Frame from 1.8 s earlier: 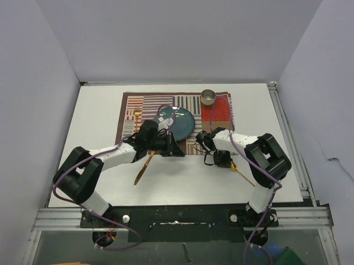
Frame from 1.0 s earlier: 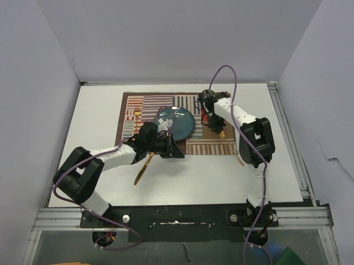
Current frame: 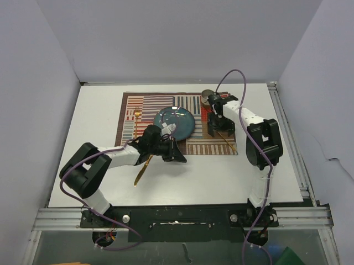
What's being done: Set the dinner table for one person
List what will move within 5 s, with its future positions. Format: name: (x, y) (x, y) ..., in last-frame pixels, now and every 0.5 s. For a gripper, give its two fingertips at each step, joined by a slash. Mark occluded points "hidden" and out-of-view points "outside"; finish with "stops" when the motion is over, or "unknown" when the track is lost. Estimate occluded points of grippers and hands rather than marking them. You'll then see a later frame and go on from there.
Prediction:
gold spoon: (222, 136) (222, 136) (222, 136) (222, 136) (222, 136) (220, 136) (219, 136) (216, 132) (213, 128) (205, 126) (200, 126)
robot's right gripper: (214, 136)/(228, 135) (218, 141)/(225, 140) (220, 140)/(223, 140) (219, 139)/(223, 139) (224, 139)/(231, 139) (224, 139)/(227, 140) (220, 141)/(221, 141) (216, 137)/(217, 137) (212, 132)/(214, 132) (204, 128)/(205, 128) (199, 130)/(200, 130)

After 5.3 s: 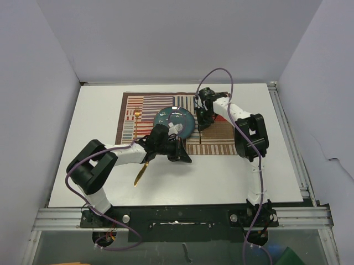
gold knife: (146, 165) (146, 165) (146, 165) (146, 165) (146, 165) (142, 162) (138, 160) stops
robot's left gripper: (191, 161)/(192, 161) (187, 158)/(189, 158) (151, 128)/(156, 128) (131, 131)/(135, 131) (127, 136)/(131, 135) (119, 137)/(123, 136) (118, 137)/(121, 136) (116, 139)/(119, 138) stops
robot's right gripper: (199, 130)/(200, 130) (196, 133)/(206, 131) (187, 152)/(198, 148) (152, 163)/(162, 158) (145, 165)/(155, 160) (137, 163)/(147, 158) (140, 173)/(150, 167) (144, 151)/(150, 147) (154, 143)/(160, 139) (149, 148)/(155, 143) (148, 152)/(154, 147)

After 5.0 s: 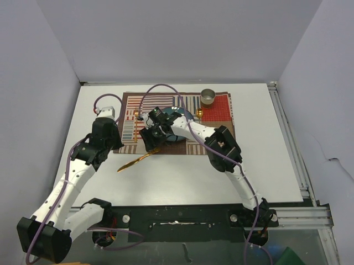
gold knife: (138, 160) (141, 165) (139, 170) (137, 170) (137, 169) (136, 169) (135, 168) (137, 168) hidden (175, 178) (188, 180)
robot's left gripper: (118, 139)/(119, 139) (117, 139)/(119, 139) (118, 139)/(119, 139) (117, 138)/(119, 138) (116, 138)/(118, 138) (108, 135)/(110, 135) (90, 131)/(91, 130) (86, 131)/(88, 130) (87, 130)/(89, 130) (95, 129)/(97, 129) (101, 129)/(103, 129)
robot's right gripper: (147, 151)/(153, 147) (148, 170)/(155, 164) (137, 203)/(144, 195) (137, 195)/(145, 187) (134, 184)/(143, 177) (130, 180)/(139, 175) (136, 180)/(146, 176) (137, 180)/(145, 177) (142, 180)/(145, 179) (161, 188)/(164, 187) (215, 202)/(217, 200)

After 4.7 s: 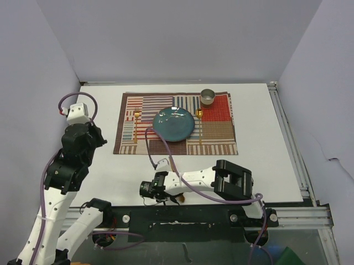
gold knife: (175, 178) (197, 182) (216, 185) (215, 185) (214, 185) (212, 184) (210, 183) (208, 184) (208, 184) (207, 185) (205, 188)
robot's left gripper: (99, 129)/(100, 128) (102, 128)/(104, 128) (104, 130)/(106, 129) (107, 129)/(109, 129) (109, 129)/(110, 129) stops
robot's right gripper: (181, 192)/(184, 190) (216, 203)/(217, 202) (204, 197)/(213, 194) (211, 197)/(228, 196) (213, 195)/(226, 196) (207, 193)/(215, 193) (209, 191)/(211, 191) (206, 190)/(207, 190) (206, 197)/(220, 195) (208, 201)/(211, 200) (204, 204)/(207, 204)

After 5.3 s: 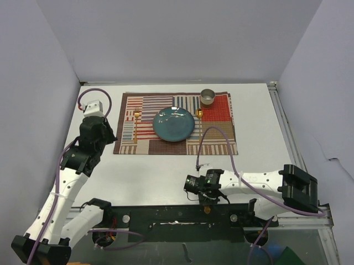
gold knife: (204, 189) (201, 190) (201, 190) (202, 191) (202, 190) (202, 187) (213, 169) (215, 149) (212, 134) (210, 126) (209, 128)
robot's right gripper: (205, 203)/(209, 203) (207, 197)/(209, 196) (201, 205)/(213, 203) (203, 207)/(206, 206) (203, 205)/(207, 204) (203, 201)/(207, 201) (213, 182)/(218, 182) (215, 162)/(219, 162) (213, 146)/(216, 146) (210, 138)/(213, 137) (209, 139)/(213, 139)

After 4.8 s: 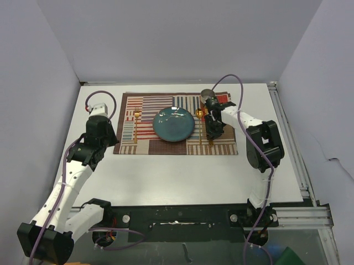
robot's right gripper: (209, 139)/(213, 139) (207, 141)/(215, 140) (206, 144)/(216, 144) (206, 150)/(215, 150) (204, 149)/(213, 149) (202, 147)/(211, 147) (202, 146)/(211, 146) (209, 130)/(223, 129) (215, 129)/(233, 128) (199, 141)/(212, 139) (191, 145)/(202, 144)

